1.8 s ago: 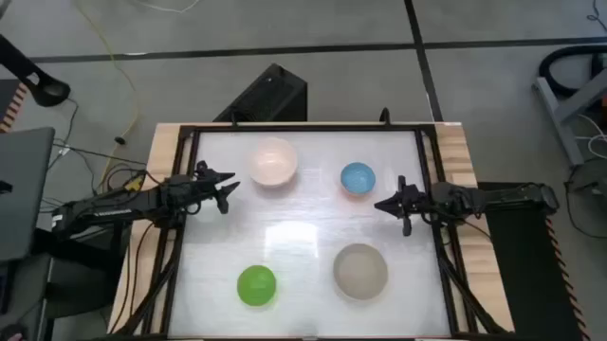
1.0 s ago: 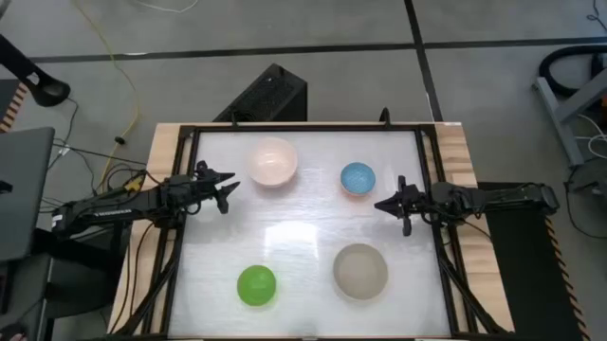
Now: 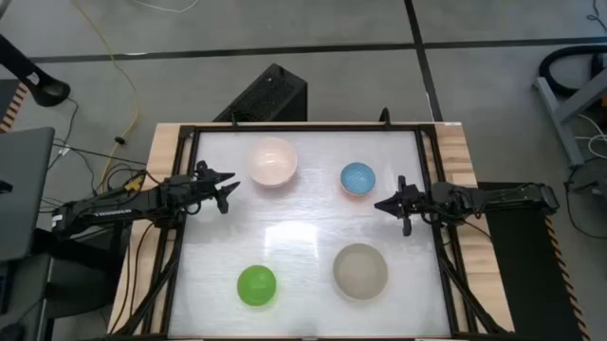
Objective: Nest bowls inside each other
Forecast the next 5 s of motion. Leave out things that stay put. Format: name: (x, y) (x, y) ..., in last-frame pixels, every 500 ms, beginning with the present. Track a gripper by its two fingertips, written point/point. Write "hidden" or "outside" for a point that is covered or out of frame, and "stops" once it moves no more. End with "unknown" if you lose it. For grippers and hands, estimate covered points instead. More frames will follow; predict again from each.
grey-beige bowl: (360, 271) (360, 271) (360, 271) (360, 271) (360, 271) (360, 271) (354, 263) (325, 223) (295, 183) (271, 152) (270, 158)
right gripper: (375, 205)/(375, 207) (374, 203)/(374, 205) (374, 202)/(374, 204) (372, 202)/(373, 208) (368, 217)/(368, 229) (363, 230)/(365, 244) (355, 234)/(358, 247) (331, 198)/(333, 208) (308, 163)/(308, 169) (289, 136)/(287, 139) (288, 142)/(286, 144)

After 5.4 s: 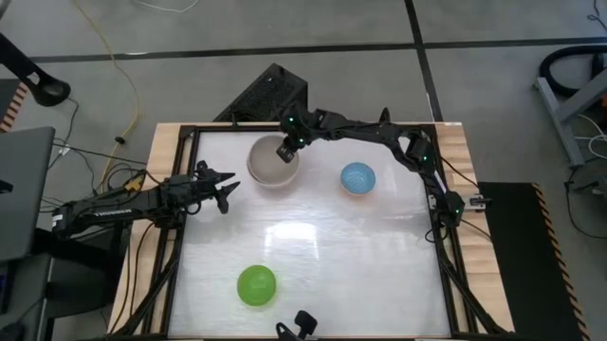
right gripper: (290, 143)/(288, 146) (290, 144)/(288, 147) (293, 140)/(287, 147) (294, 134)/(284, 144) (285, 133)/(278, 141) (276, 139)/(273, 144) (292, 166)/(292, 176) (308, 194)/(310, 207) (336, 194)/(336, 209) (372, 164)/(364, 176) (374, 161)/(366, 171)

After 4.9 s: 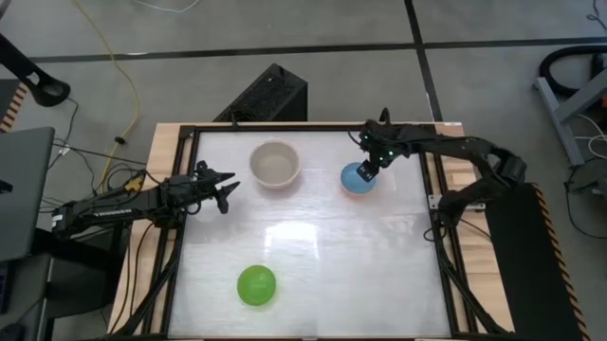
small blue bowl: (358, 178) (356, 175) (355, 173) (347, 168) (313, 159) (279, 160) (273, 164) stops
right gripper: (375, 161)/(366, 171) (372, 160)/(365, 168) (369, 159)/(365, 164) (360, 156)/(358, 159) (326, 146)/(324, 149) (291, 146)/(289, 149) (285, 151)/(283, 154) (287, 149)/(285, 152) (287, 149)/(285, 152) (287, 149)/(281, 155) (287, 147)/(280, 155)

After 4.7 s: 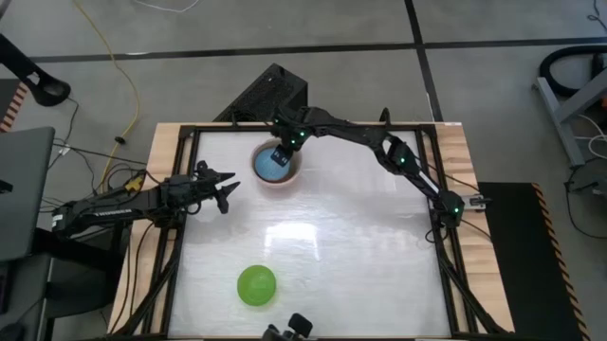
translucent green bowl: (256, 285) (256, 285) (256, 285) (256, 285) (256, 285) (256, 286) (258, 289) (262, 235) (267, 182) (270, 153) (270, 159)
right gripper: (288, 148)/(281, 155) (286, 146)/(279, 155) (276, 206)/(276, 219) (266, 242)/(269, 256) (260, 258)/(263, 271) (260, 268)/(261, 274) (261, 271)/(262, 274) (269, 220)/(269, 223) (278, 169)/(276, 172) (283, 141)/(281, 144) (284, 147)/(282, 150)

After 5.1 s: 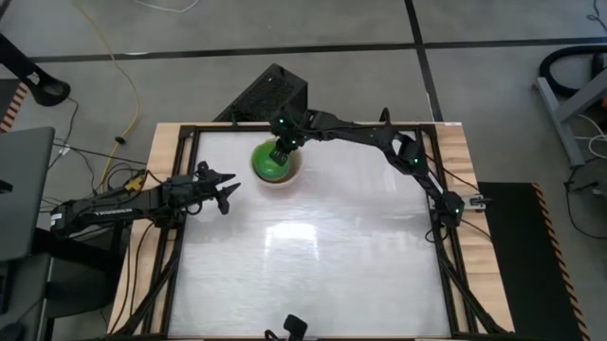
right gripper: (284, 147)/(282, 150) (285, 148)/(283, 151) (285, 146)/(283, 149) (287, 148)/(285, 151) (287, 148)/(285, 151) (287, 148)/(285, 152) (289, 146)/(283, 153) (300, 142)/(292, 152) (322, 143)/(313, 155) (352, 158)/(345, 171) (369, 188)/(367, 200)

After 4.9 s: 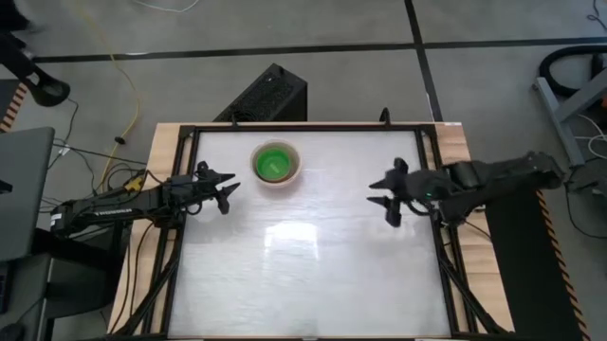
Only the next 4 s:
right gripper: (369, 187)/(367, 198) (367, 196)/(367, 207) (367, 203)/(366, 214) stops

